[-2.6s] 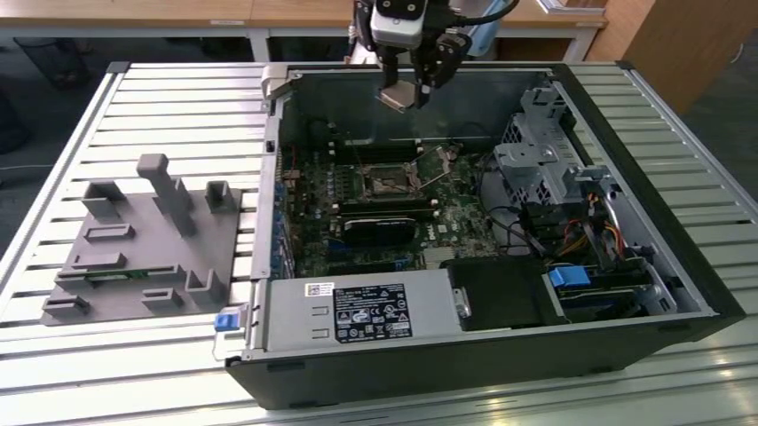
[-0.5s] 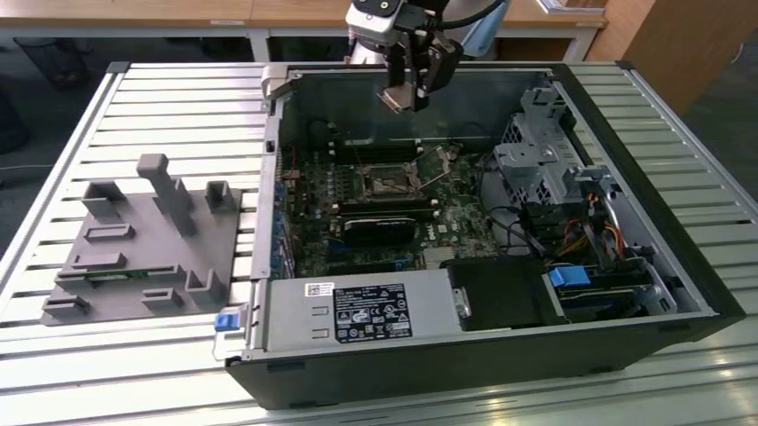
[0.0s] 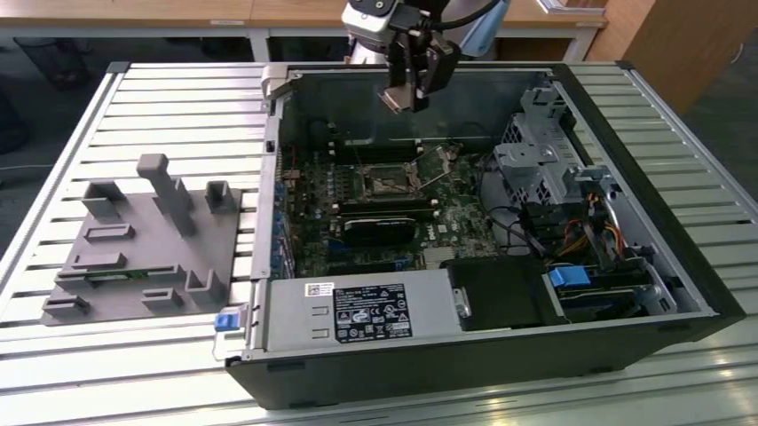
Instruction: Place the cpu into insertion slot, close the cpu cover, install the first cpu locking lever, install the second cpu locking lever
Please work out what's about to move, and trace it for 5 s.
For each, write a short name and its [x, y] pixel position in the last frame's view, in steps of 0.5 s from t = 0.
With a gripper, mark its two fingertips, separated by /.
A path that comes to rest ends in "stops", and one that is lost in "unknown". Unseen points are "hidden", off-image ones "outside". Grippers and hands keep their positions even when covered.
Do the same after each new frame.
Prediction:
gripper: [420, 112]/[401, 91] [419, 113]/[402, 92] [419, 114]/[403, 92] [418, 115]/[403, 93] [418, 116]/[404, 94] [417, 117]/[405, 94] [416, 118]/[406, 95] [415, 119]/[406, 96] [412, 123]/[403, 100] stops

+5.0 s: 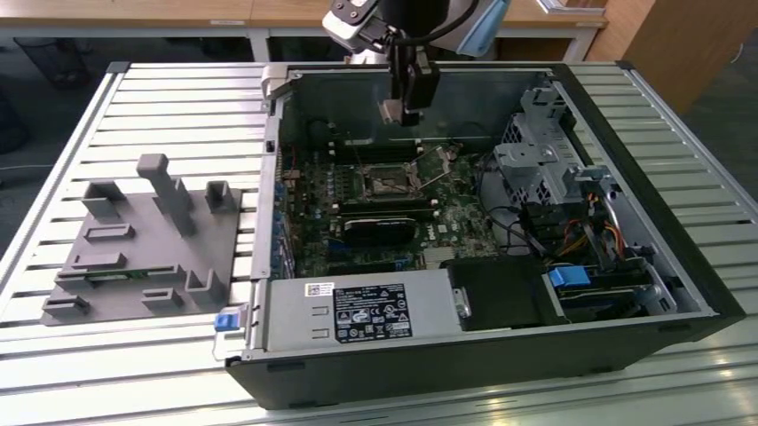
silver CPU chip: [398, 110] [398, 113] [398, 116] [398, 118] [398, 120] [398, 123] [397, 124] [397, 125] stops
gripper: [411, 127]/[402, 104] [410, 130]/[402, 107] [410, 133]/[401, 110] [409, 134]/[401, 112] [409, 137]/[401, 114] [408, 139]/[401, 116] [408, 140]/[401, 117] [407, 141]/[401, 119] stops

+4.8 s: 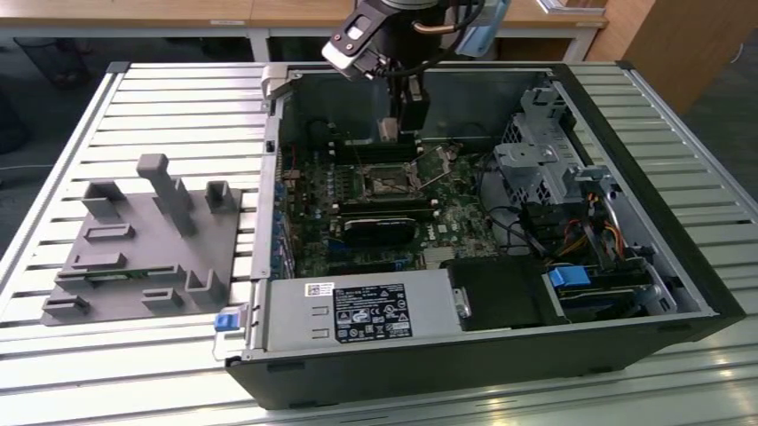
silver CPU chip: [396, 129] [396, 132] [396, 135] [395, 139] [394, 142] [394, 144] [394, 148] [393, 151] [393, 154] stops
gripper: [406, 146]/[400, 123] [406, 148]/[400, 126] [405, 151]/[400, 129] [404, 155]/[399, 132] [404, 159]/[399, 137] [404, 162]/[398, 140] [403, 165]/[398, 143] [402, 168]/[397, 146] [402, 171]/[397, 149] stops

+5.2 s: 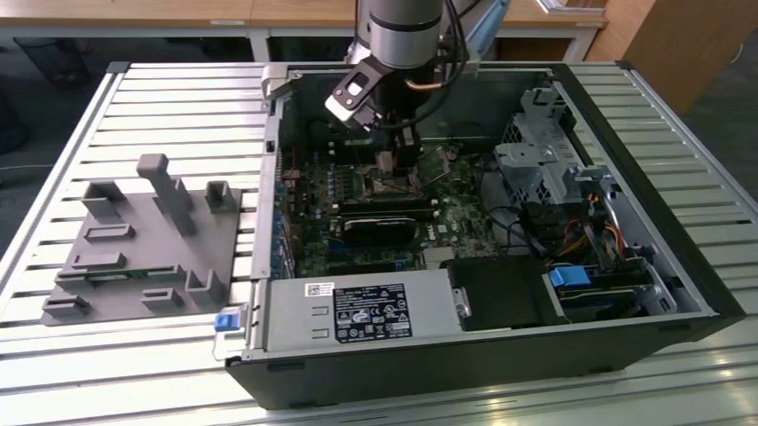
silver CPU chip: [392, 161] [392, 164] [391, 166] [391, 169] [391, 172] [391, 174] stops
gripper: [401, 178]/[396, 156] [400, 181]/[395, 159] [400, 184]/[395, 162] [398, 186]/[394, 164] [397, 188]/[394, 166] [397, 190]/[393, 169] [397, 193]/[393, 171] stops

